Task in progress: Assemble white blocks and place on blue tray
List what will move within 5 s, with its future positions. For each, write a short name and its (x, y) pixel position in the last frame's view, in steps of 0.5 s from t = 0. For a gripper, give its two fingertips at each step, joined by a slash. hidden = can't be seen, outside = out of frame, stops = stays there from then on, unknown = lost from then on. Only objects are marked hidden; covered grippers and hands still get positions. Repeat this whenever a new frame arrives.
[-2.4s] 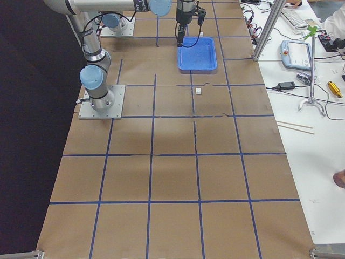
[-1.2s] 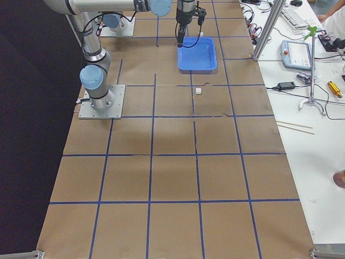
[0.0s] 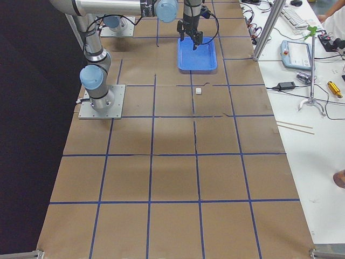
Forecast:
white block: hidden hidden hidden hidden hidden (203, 30) (199, 35) (195, 43) (194, 51) (193, 52) (191, 54)
robot's left gripper: (203, 5)/(192, 7) (207, 18)/(196, 18) (209, 27)/(198, 27) (205, 34)/(194, 33) (204, 35)/(197, 35) (205, 32)/(200, 32) (203, 31)/(199, 31) (198, 44)/(193, 44) (197, 52)/(193, 52) (196, 54)/(191, 53) (200, 50)/(189, 49)
robot's right gripper: (183, 41)/(194, 50) (188, 51)/(204, 54) (191, 62)/(208, 63) (193, 68)/(209, 68) (193, 79)/(208, 80) (192, 85)/(206, 86) (192, 90)/(205, 91) stops

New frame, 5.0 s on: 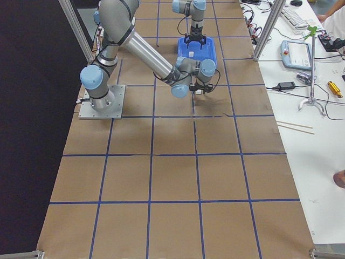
white block: (198, 91) (201, 88) (203, 86) (204, 81) (202, 69) (196, 59) (192, 53) (192, 55) stops
robot's left gripper: (201, 49)/(188, 48) (200, 29)/(187, 29) (196, 8)/(183, 8) outside outside outside stops
robot's right gripper: (193, 92)/(204, 93) (196, 93)/(202, 93) (198, 91)/(204, 91) (202, 83)/(208, 83) (198, 69)/(203, 69) (192, 56)/(197, 56) (190, 55)/(195, 55) (191, 57)/(195, 57) (190, 59)/(194, 59) stops

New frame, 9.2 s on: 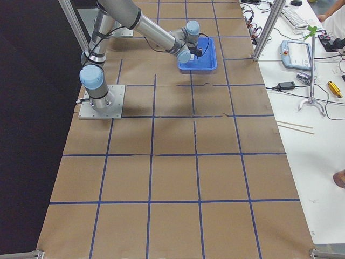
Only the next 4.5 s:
robot's right gripper: (185, 57)/(197, 59) (185, 57)/(197, 59) (186, 54)/(199, 56) (190, 50)/(202, 55) (193, 46)/(201, 55) (194, 40)/(196, 50) (192, 30)/(191, 41) (191, 29)/(190, 40) (186, 32)/(185, 43) (186, 34)/(184, 45)

